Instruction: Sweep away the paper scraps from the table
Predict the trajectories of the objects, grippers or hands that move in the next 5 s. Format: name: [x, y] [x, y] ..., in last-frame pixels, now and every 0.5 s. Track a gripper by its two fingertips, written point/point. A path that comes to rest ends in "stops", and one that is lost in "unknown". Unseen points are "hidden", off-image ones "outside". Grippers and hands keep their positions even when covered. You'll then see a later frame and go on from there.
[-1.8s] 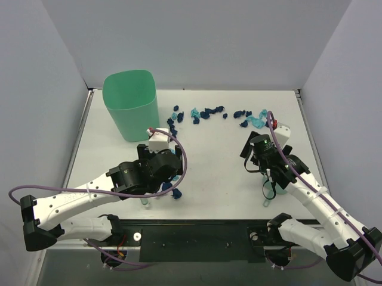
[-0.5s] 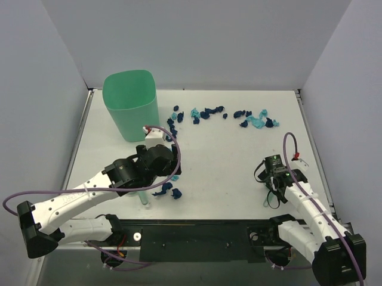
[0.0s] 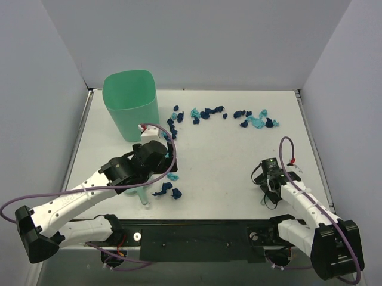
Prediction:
green hand brush: [270, 189] [262, 180] [234, 171] [221, 166] [218, 164] [214, 156] [194, 128] [182, 115] stops
robot's left gripper: [154, 161]/[175, 160] [152, 158]/[172, 154] [177, 165]/[192, 159] [199, 167]/[211, 159] [210, 165]/[214, 161] [211, 155]/[211, 154] [191, 116]/[192, 115] [174, 118]/[174, 117] [175, 121]/[175, 120] stops
robot's right gripper: [260, 184]/[270, 197] [255, 184]/[258, 186] [228, 175]/[232, 177] [219, 178]/[223, 179] [215, 177]/[219, 177] [216, 165]/[235, 168] [227, 124]/[235, 136] [200, 122]/[205, 131] [198, 120]/[201, 125] [195, 121]/[197, 125] [195, 121]/[196, 123]

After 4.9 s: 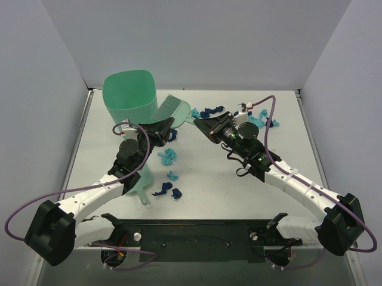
green hand brush: [177, 113] [205, 131] [222, 144] [222, 148] [215, 154] [197, 166] [178, 179] [171, 186] [182, 174] [190, 159] [207, 146]
green dustpan: [136, 183] [136, 183] [136, 183] [136, 182] [134, 175] [131, 161] [131, 154] [138, 166] [145, 187] [155, 199] [168, 206]
round dark blue paper scrap: [177, 193] [177, 193] [177, 193] [177, 193] [177, 193] [177, 193] [177, 193] [177, 193] hidden [185, 187] [185, 187]
long dark blue paper scrap: [164, 189] [164, 189] [164, 189] [164, 189] [164, 189] [164, 189] [164, 189] hidden hidden [184, 170] [184, 170]
robot's left gripper: [173, 120]/[173, 118] [166, 147]/[171, 136] [130, 185]/[143, 175] [131, 201]/[144, 193] [137, 199]/[148, 193] [137, 192]/[139, 191] [126, 170]/[131, 168] [132, 185]/[137, 184] [133, 206]/[138, 206] [137, 216]/[143, 217] [150, 220]/[155, 221]
robot's right gripper: [195, 121]/[195, 122] [224, 129]/[226, 130] [230, 145]/[232, 145] [228, 147]/[230, 147] [227, 150]/[229, 150] [219, 157]/[221, 157] [179, 176]/[181, 176] [182, 175]/[183, 175] [190, 168]/[192, 168] [201, 148]/[203, 148] [211, 140]/[213, 140]

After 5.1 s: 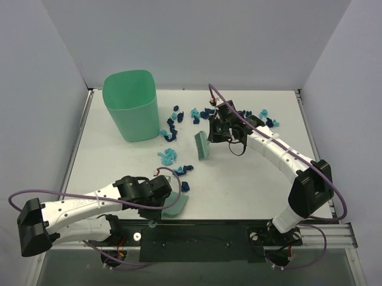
green hand brush: [205, 144] [193, 157] [187, 168] [190, 146] [181, 139] [177, 144] [178, 158] [186, 157] [199, 151] [218, 147] [230, 150]
green dustpan: [171, 205] [174, 196] [175, 190] [174, 188] [171, 186] [169, 182] [168, 178] [169, 176] [171, 175] [179, 162] [188, 129]
round dark blue paper scrap: [185, 187] [185, 182] [182, 189] [179, 189] [176, 187] [174, 184] [173, 182] [174, 181] [175, 180] [182, 168] [192, 135]
long dark blue paper scrap: [184, 170] [181, 174] [177, 186] [174, 185] [171, 184] [169, 181] [169, 180] [170, 179] [172, 177] [179, 164] [187, 132]
small light blue paper scrap: [178, 170] [177, 173] [174, 182] [173, 179] [170, 177] [169, 174] [171, 174] [172, 174] [174, 172] [181, 159] [186, 126]
large light blue paper scrap: [168, 157] [168, 157] [168, 159] [169, 161] [170, 162] [170, 165] [171, 171] [173, 172] [176, 170] [183, 156] [187, 122]
robot's left gripper: [154, 219]/[159, 220] [161, 211]/[166, 212] [162, 206]/[167, 207] [161, 205]/[166, 205] [159, 205]/[164, 205] [159, 202]/[163, 202] [160, 198]/[165, 197] [159, 194]/[163, 194] [159, 192]/[164, 192] [168, 185]/[173, 185] [177, 153]/[182, 153]
robot's right gripper: [209, 139]/[211, 139] [195, 153]/[196, 152] [195, 165]/[196, 164] [198, 145]/[199, 145] [186, 135]/[187, 135] [185, 146]/[186, 146] [187, 158]/[188, 158] [196, 156]/[198, 156] [205, 154]/[207, 154] [230, 148]/[232, 148] [234, 154]/[236, 154]

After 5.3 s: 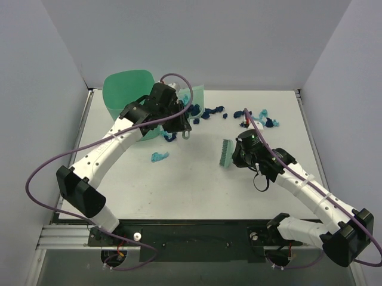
green hand brush: [230, 154] [227, 157] [223, 159] [216, 155] [209, 149] [200, 146] [182, 145] [173, 144] [191, 139] [175, 124] [185, 136]
green dustpan: [191, 105] [175, 81] [153, 67] [142, 62] [135, 62] [133, 65] [139, 74] [146, 85] [153, 101] [150, 110] [153, 119]
round dark blue paper scrap: [195, 111] [178, 87] [154, 73] [141, 72] hidden hidden hidden hidden hidden hidden hidden
long dark blue paper scrap: [190, 109] [174, 87] [151, 75] [142, 73] hidden hidden hidden hidden hidden hidden hidden
small light blue paper scrap: [185, 103] hidden [142, 72] [136, 73] hidden hidden hidden hidden hidden hidden hidden
large light blue paper scrap: [185, 99] [167, 79] [143, 70] [133, 72] hidden hidden hidden hidden hidden hidden hidden
tapered light blue paper scrap: [159, 157] [159, 157] [159, 157] [159, 157] [159, 157] [159, 157] [159, 157] [165, 158] [187, 161] stops
curved dark blue paper scrap: [171, 136] [171, 136] [171, 136] [171, 136] [171, 136] [171, 136] [171, 136] [175, 137] [188, 138] stops
knobbly dark blue paper scrap: hidden [171, 125] [171, 125] [171, 125] [171, 125] [171, 125] [171, 125] [171, 125] [171, 125] hidden [178, 130]
robot's left gripper: [185, 129]/[190, 128] [178, 101]/[182, 98] [159, 89]/[161, 85] [152, 83]/[152, 79] [143, 80]/[141, 76] [144, 84]/[143, 80] [144, 91]/[145, 87] [153, 111]/[156, 108] [155, 128]/[159, 126] [151, 137]/[156, 135] [152, 143]/[156, 141]
robot's right gripper: [233, 156]/[236, 156] [231, 159]/[233, 159] [226, 159]/[228, 159] [219, 157]/[221, 157] [212, 150]/[214, 150] [202, 147]/[205, 147] [174, 141]/[175, 142] [182, 145]/[183, 146] [200, 141]/[201, 142] [182, 124]/[184, 125] [193, 140]/[194, 142]

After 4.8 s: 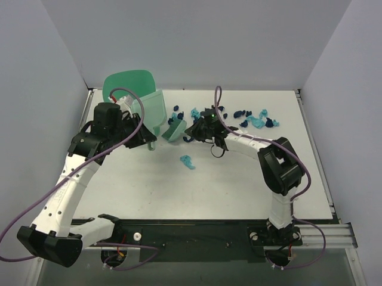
green hand brush: [178, 131] [196, 144] [202, 138] [214, 130] [212, 124] [204, 126] [198, 133] [200, 144] [199, 147] [202, 140] [209, 132]
green dustpan: [150, 114] [158, 127] [167, 150] [176, 176] [181, 186] [186, 186] [189, 179] [190, 170] [191, 166] [192, 162] [192, 162]
curved dark blue paper scrap: [189, 138] hidden [200, 148] [200, 147] [200, 147] [200, 147] [199, 152] [193, 163] [192, 168] [193, 164] [193, 162]
knobbly dark blue paper scrap: [171, 125] [189, 138] hidden [193, 141] [193, 141] [193, 141] [194, 149] [192, 159] [190, 164] [192, 159] [192, 157]
robot's left gripper: [151, 139]/[155, 138] [155, 151]/[160, 149] [159, 173]/[164, 173] [160, 196]/[165, 198] [163, 200]/[168, 202] [167, 199]/[171, 201] [171, 191]/[175, 192] [173, 183]/[178, 185] [176, 180]/[181, 181] [178, 177]/[183, 178] [179, 177]/[184, 178]
robot's right gripper: [186, 132]/[187, 133] [206, 151]/[207, 152] [213, 137]/[215, 138] [223, 123]/[225, 122] [218, 119]/[219, 118] [211, 123]/[212, 122] [206, 129]/[207, 128] [204, 138]/[206, 138] [206, 141]/[207, 141] [209, 135]/[211, 135] [213, 128]/[215, 127]

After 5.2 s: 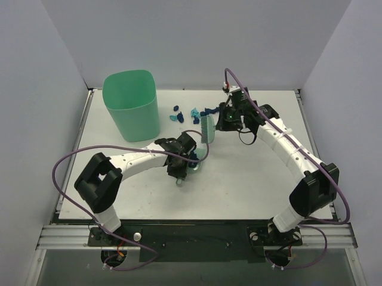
green hand brush: [211, 129] [236, 124] [245, 133] [244, 143] [239, 147] [237, 148] [235, 149] [234, 148] [232, 145] [230, 133] [233, 117]
green dustpan: [192, 162] [194, 150] [199, 129] [198, 115] [184, 86] [165, 74] [151, 67] [138, 64] [130, 64] [136, 66] [160, 77]
tapered light blue paper scrap: hidden hidden hidden hidden [180, 92] [161, 80] [145, 75] [135, 74] hidden hidden hidden
small light blue paper scrap: hidden hidden hidden hidden [178, 88] [159, 78] [141, 73] [132, 73] hidden hidden hidden
curved dark blue paper scrap: [193, 161] [196, 151] [202, 134] [201, 117] [188, 89] [168, 77] [150, 71] [139, 70] hidden hidden hidden
knobbly dark blue paper scrap: [192, 156] [194, 148] [198, 136] [196, 119] [184, 84] [163, 74] [144, 69] [132, 67] hidden hidden hidden
robot's left gripper: [178, 177]/[183, 178] [177, 174]/[182, 175] [185, 150]/[190, 151] [185, 136]/[190, 137] [177, 110]/[182, 109] [164, 95]/[168, 93] [157, 95]/[158, 92] [142, 84]/[141, 80] [141, 82]/[139, 78] [143, 89]/[143, 85] [171, 117]/[175, 116]
robot's right gripper: [217, 127]/[219, 127] [247, 123]/[249, 123] [249, 135]/[251, 135] [248, 145]/[250, 145] [243, 149]/[245, 150] [241, 151]/[243, 151] [240, 152]/[242, 152] [237, 150]/[239, 150] [236, 149]/[238, 149] [233, 137]/[235, 138] [241, 115]/[243, 116]

